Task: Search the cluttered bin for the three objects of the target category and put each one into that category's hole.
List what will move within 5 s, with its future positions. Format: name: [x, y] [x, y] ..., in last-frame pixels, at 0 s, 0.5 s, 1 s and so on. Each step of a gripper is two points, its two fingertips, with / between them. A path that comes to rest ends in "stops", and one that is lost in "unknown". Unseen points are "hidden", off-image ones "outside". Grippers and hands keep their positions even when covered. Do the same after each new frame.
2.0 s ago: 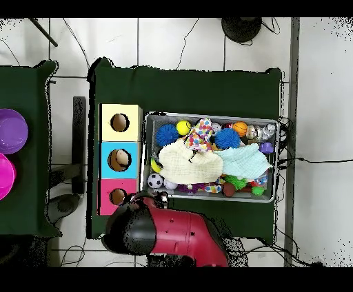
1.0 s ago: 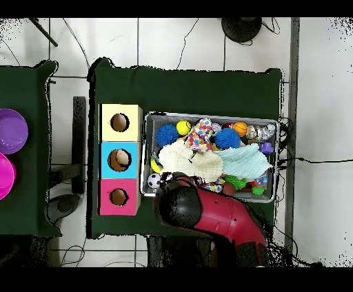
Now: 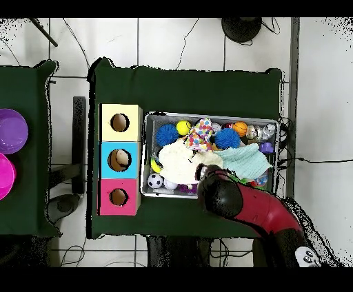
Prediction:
light blue cloth: [243, 161] [243, 161] [243, 161] [243, 161] [243, 161] [243, 161] [243, 161] [242, 161] [236, 158] [216, 153] [191, 149]
cream cloth: [189, 164] [189, 164] [189, 164] [189, 164] [189, 164] [189, 165] [190, 165] [190, 164] [188, 162] [179, 159] [166, 154]
polka-dot cloth: [200, 136] [200, 136] [200, 136] [200, 136] [200, 136] [201, 137] [201, 138] [201, 137] [199, 135] [193, 133] [180, 127]
gripper: [206, 164]/[218, 166] [207, 158]/[218, 160] [218, 161]/[229, 162] [221, 163]/[232, 164] [218, 164]/[229, 164] [217, 165]/[228, 165] [224, 166]/[224, 166] [227, 161]/[227, 161] [221, 155]/[221, 155] [200, 149]/[200, 149] [167, 147]/[167, 147]

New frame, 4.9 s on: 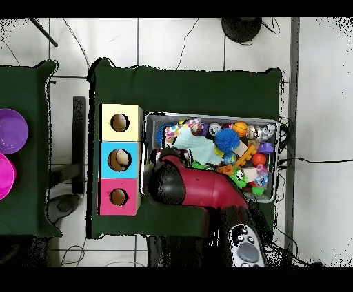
light blue cloth: [195, 149] [175, 148] [170, 149] [171, 149] [169, 149] stops
cream cloth: [168, 154] [159, 153] [158, 154] stops
polka-dot cloth: [182, 130] [173, 116] stops
gripper: [172, 146]/[172, 146] [155, 149]/[155, 149] [157, 150]/[167, 150] [163, 147]/[175, 147] [172, 145]/[183, 146] [192, 145]/[204, 147] [201, 150]/[212, 151] [200, 153]/[211, 154] [201, 152]/[212, 153] [204, 152]/[215, 153] [210, 148]/[221, 149]

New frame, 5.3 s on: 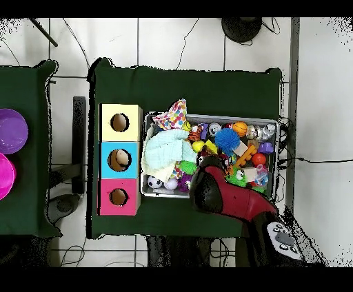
gripper: [210, 145]/[221, 147] [207, 151]/[218, 152] [201, 161]/[212, 161] [198, 160]/[209, 160] [198, 160]/[209, 160] [195, 159]/[206, 159] [198, 159]/[208, 159] [201, 157]/[211, 157] [204, 156]/[214, 156] [206, 159]/[216, 159] [202, 159]/[212, 158]

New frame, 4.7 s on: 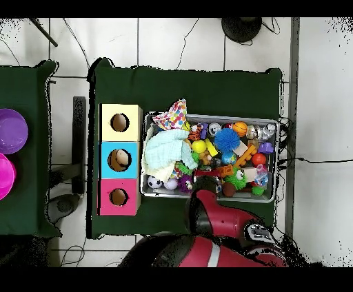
gripper: [205, 160]/[215, 159] [201, 158]/[211, 157] [196, 156]/[206, 155] [193, 155]/[203, 154] [194, 155]/[204, 155] [201, 158]/[211, 158] [204, 158]/[214, 157] [198, 156]/[208, 155] [198, 155]/[204, 155] [199, 153]/[199, 153] [198, 150]/[198, 150]

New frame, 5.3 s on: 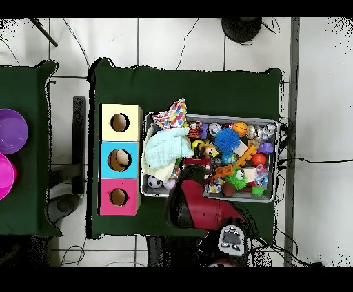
toy lion: [206, 150] [213, 148] [210, 151] [179, 165] [140, 177] [123, 184] [124, 190] [119, 195] [113, 196] stops
gripper: [204, 146]/[204, 146] [210, 144]/[210, 144] [206, 147]/[206, 147] [172, 165]/[172, 165] [127, 175]/[127, 175] [115, 178]/[115, 178] [122, 186]/[122, 186] [117, 191]/[117, 191] [105, 193]/[105, 193] [103, 191]/[113, 192] [103, 189]/[115, 191]

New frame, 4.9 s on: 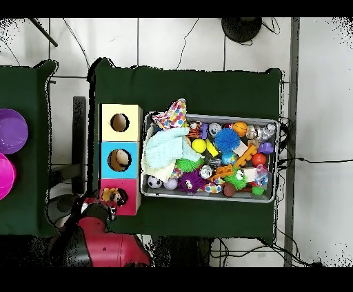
gripper: [102, 190]/[114, 191] [103, 190]/[115, 191] [106, 196]/[118, 198] [117, 202]/[128, 204] [127, 195]/[138, 198] [122, 195]/[133, 197] [121, 199]/[133, 202] [124, 197]/[136, 200] [124, 196]/[136, 199] [121, 195]/[133, 198] [111, 196]/[123, 198]

